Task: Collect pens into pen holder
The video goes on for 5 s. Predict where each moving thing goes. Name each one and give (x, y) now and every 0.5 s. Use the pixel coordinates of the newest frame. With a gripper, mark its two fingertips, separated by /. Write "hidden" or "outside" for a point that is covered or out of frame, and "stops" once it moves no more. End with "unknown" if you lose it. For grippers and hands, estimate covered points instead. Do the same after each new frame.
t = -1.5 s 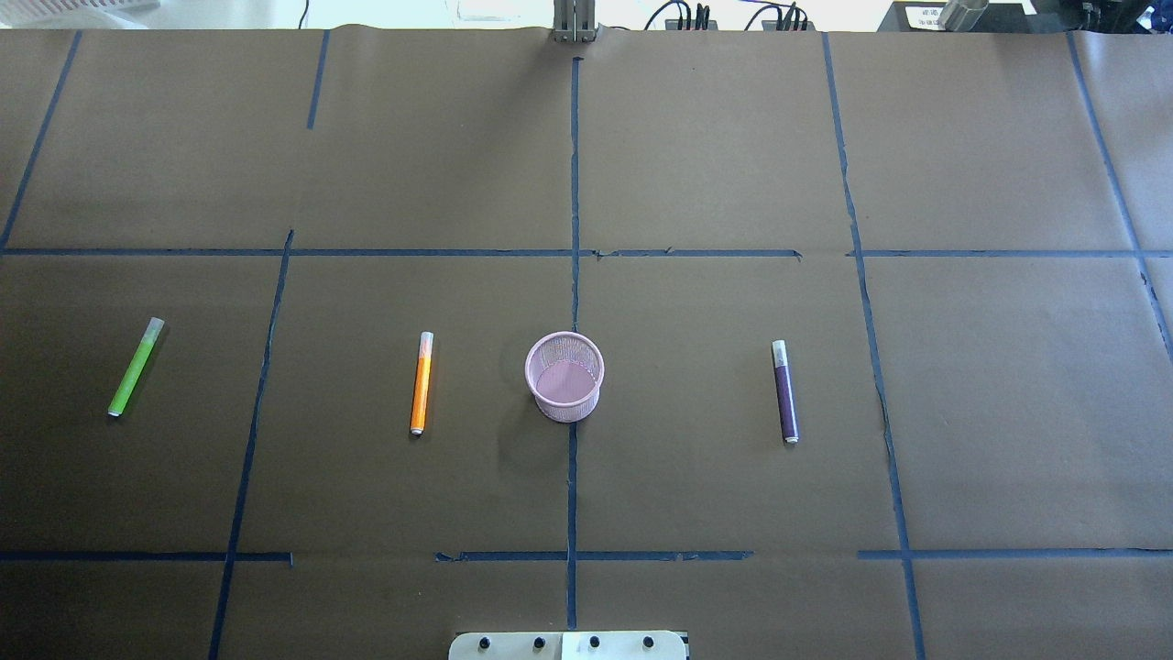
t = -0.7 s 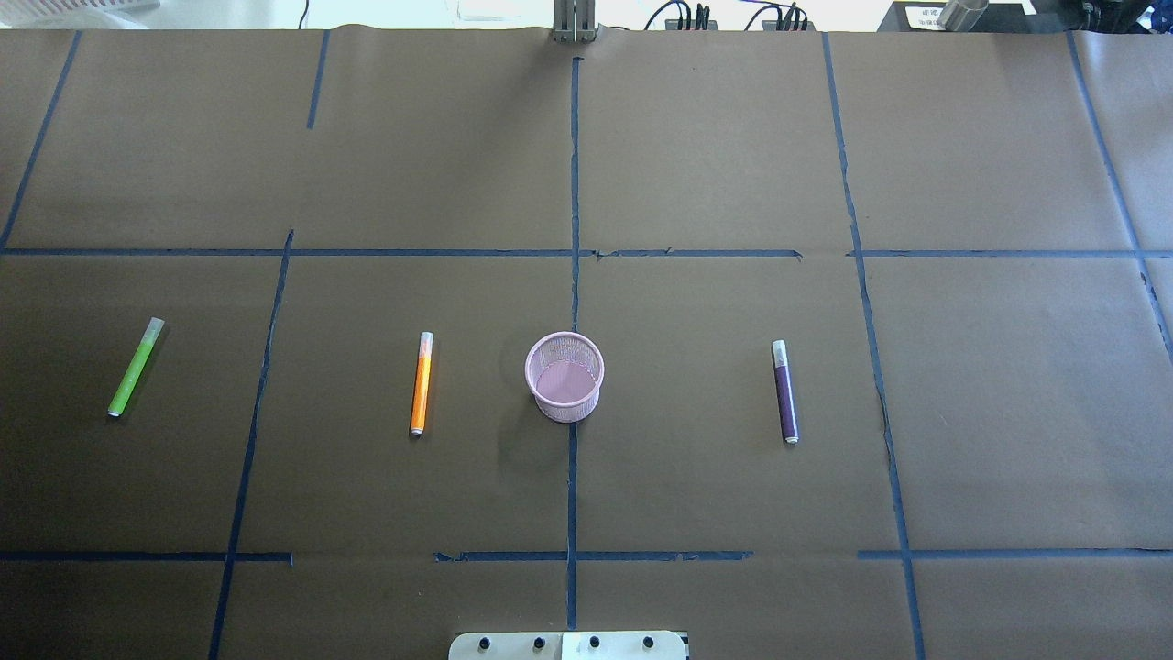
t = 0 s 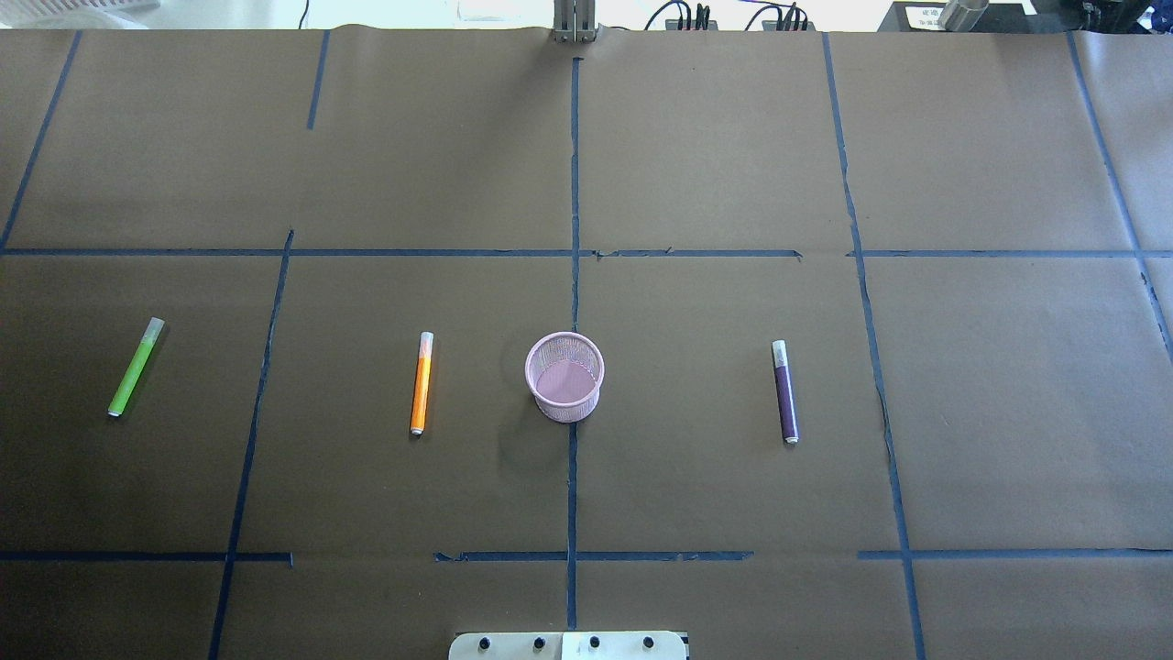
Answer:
green pen: (136, 367) (136, 367) (136, 367) (136, 367) (136, 367) (135, 367) (135, 367) (135, 363) (140, 345) (175, 276) (238, 210)
robot's left gripper: outside outside/(32, 287) (60, 313)/(125, 328) (99, 339)/(161, 353) (113, 342)/(161, 353) (115, 346)/(158, 355) (123, 347)/(157, 355) (137, 350)/(148, 353) (140, 334)/(152, 337) (175, 250)/(187, 254) (235, 179)/(249, 184)

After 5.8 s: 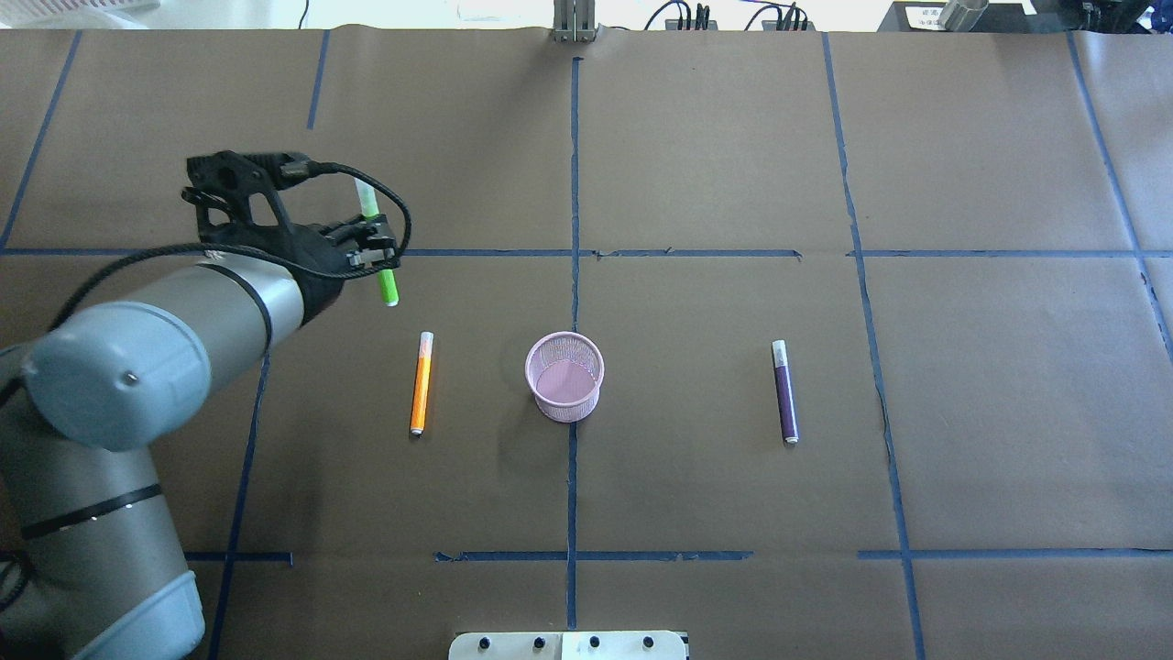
green pen: (378, 242) (459, 288) (526, 327) (553, 343) (557, 354) (559, 365) stops
robot's left gripper: (367, 224)/(382, 224) (454, 280)/(469, 280) (513, 311)/(528, 310) (542, 326)/(556, 325) (542, 330)/(561, 328) (516, 332)/(591, 329) (495, 325)/(577, 328) (384, 318)/(467, 331) (235, 283)/(317, 316) (218, 280)/(299, 315) (218, 281)/(299, 316)

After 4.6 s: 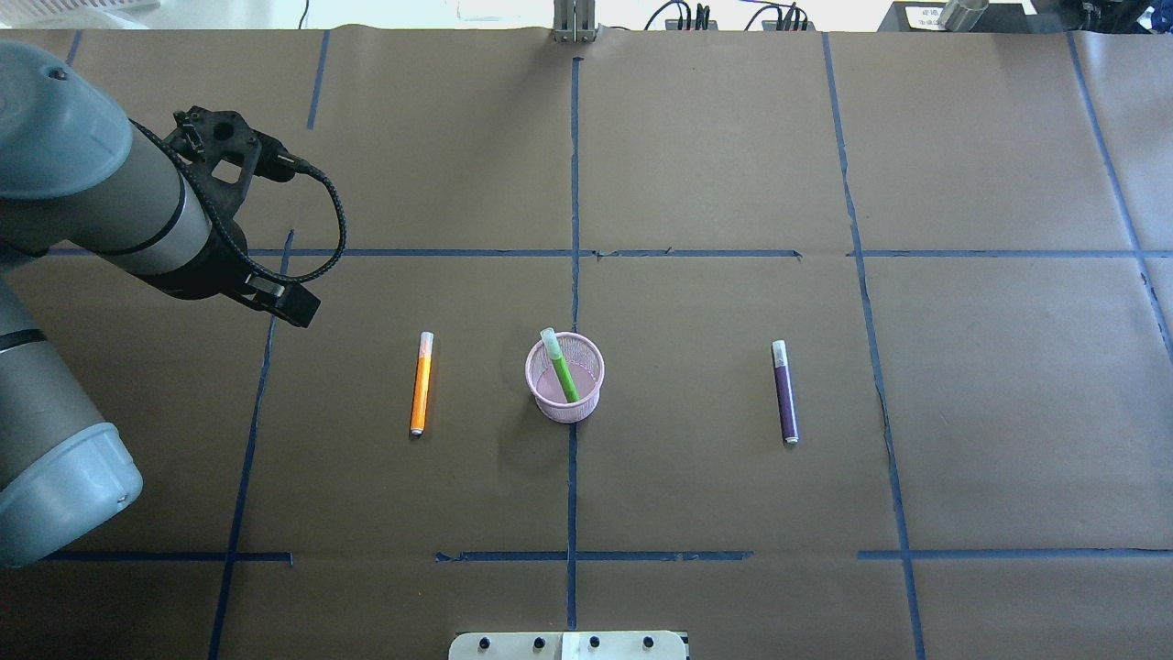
yellow pen: hidden hidden hidden hidden hidden hidden (1127, 275) (1055, 250) (894, 225) (713, 226) (619, 275)
robot's left gripper: (217, 281)/(298, 315) (218, 281)/(299, 316) (218, 281)/(299, 316) (218, 282)/(299, 317) (218, 282)/(299, 317) (218, 282)/(299, 317) (205, 282)/(287, 313) (138, 277)/(226, 295) (100, 269)/(189, 288) (112, 271)/(199, 289) (134, 271)/(219, 285)
robot's right gripper: outside outside outside outside outside outside (1156, 289)/(1167, 285) (1040, 226)/(1051, 224) (885, 193)/(896, 192) (699, 209)/(711, 208) (607, 263)/(620, 259)

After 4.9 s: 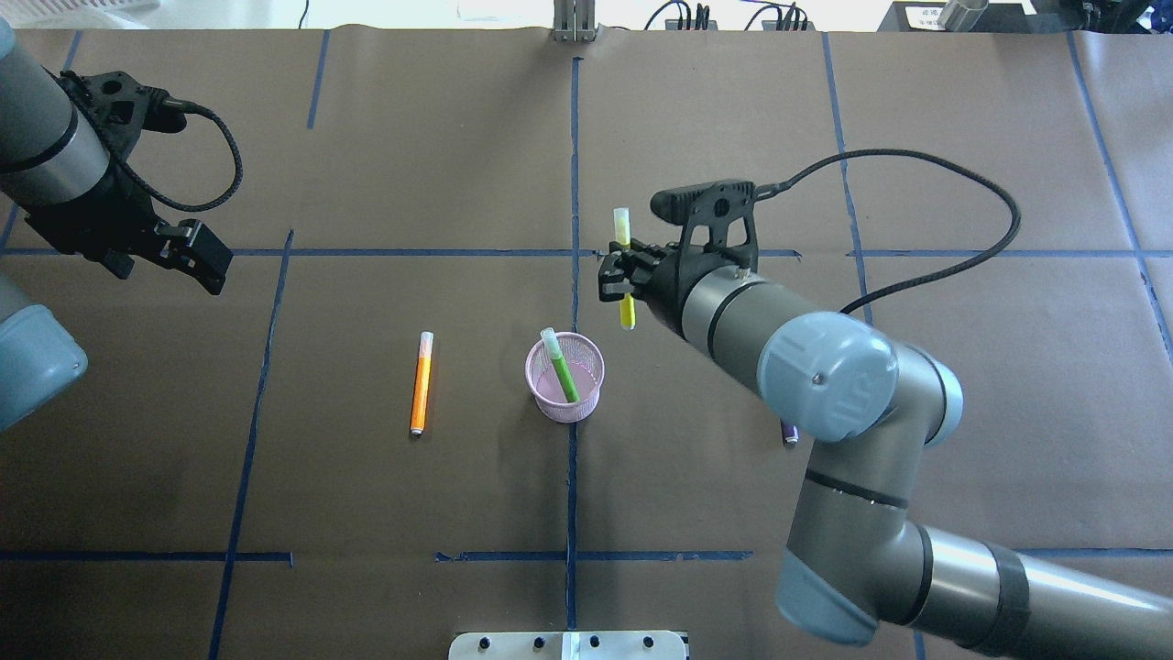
yellow pen: (625, 268) (588, 314) (577, 336) hidden hidden (565, 363) stops
robot's left gripper: (131, 271)/(216, 286) (145, 266)/(227, 280) (148, 265)/(229, 279) (148, 265)/(229, 279) (148, 265)/(230, 279) (167, 272)/(248, 284) (257, 317)/(336, 323) (335, 337)/(406, 339) (375, 344)/(430, 345) (383, 352)/(430, 354) (395, 358)/(438, 359)
robot's right gripper: (615, 252)/(629, 249) (575, 301)/(588, 297) (567, 318)/(581, 314) (552, 320)/(572, 315) (519, 328)/(589, 310) (541, 305)/(614, 285) (624, 257)/(695, 246) (743, 224)/(814, 213) (832, 229)/(901, 212) (840, 232)/(908, 215) (842, 234)/(911, 217)

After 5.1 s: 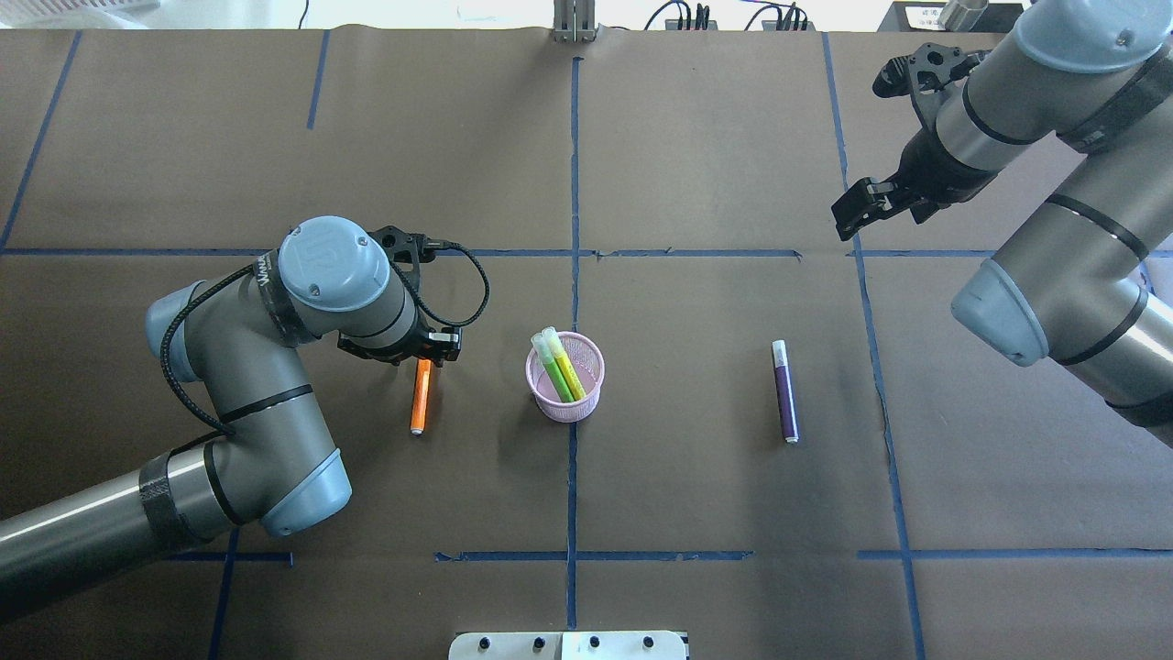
orange pen: (422, 383) (422, 383) (421, 382) (418, 380) (437, 333) (483, 280) (545, 293) (561, 315) (569, 330) (572, 335) (577, 347)
robot's left gripper: (397, 358)/(439, 359) (407, 359)/(433, 360) (410, 360)/(430, 361) (416, 358)/(428, 359) (435, 311)/(448, 314) (479, 250)/(493, 253) (545, 267)/(559, 271) (563, 286)/(577, 291) (567, 302)/(581, 307) (567, 307)/(581, 312) (554, 302)/(602, 319)

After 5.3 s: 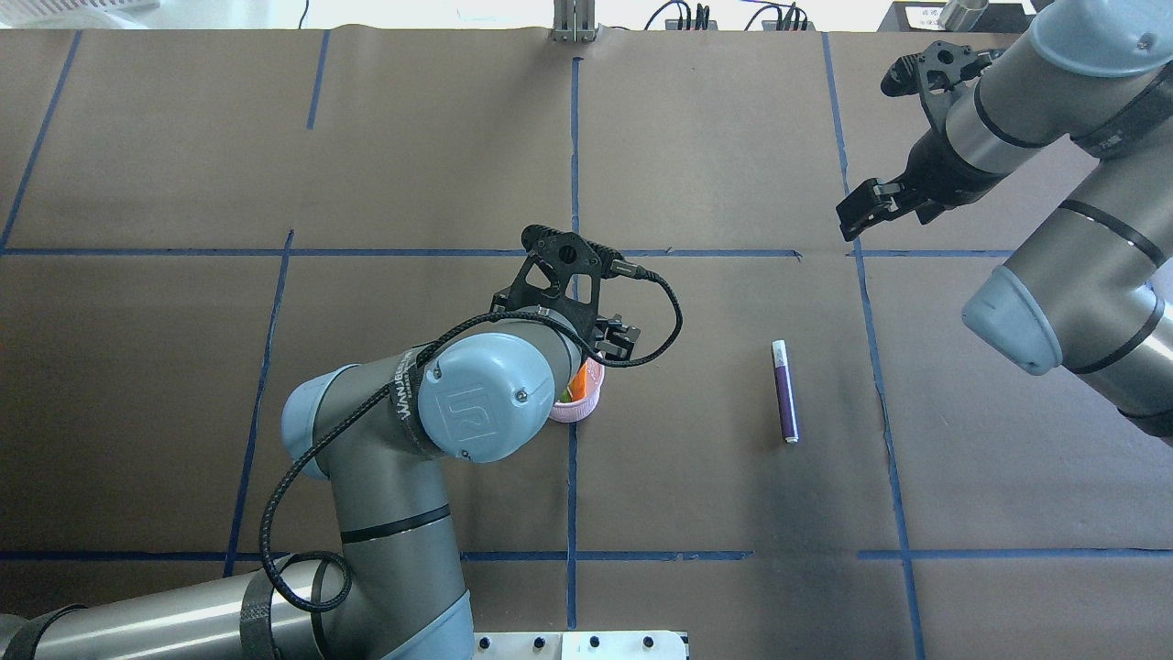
robot's left gripper: (549, 299)/(611, 321) (535, 291)/(608, 317) (462, 260)/(535, 277) (346, 243)/(423, 250) (288, 230)/(366, 237) stops
robot's right gripper: (846, 234)/(916, 218) (846, 234)/(915, 218) (846, 234)/(916, 219) (836, 241)/(908, 235) (781, 302)/(851, 300) (788, 351)/(847, 349) (773, 379)/(819, 377) (757, 381)/(797, 378) (769, 375)/(799, 373) (773, 376)/(798, 375) (779, 378)/(791, 377)

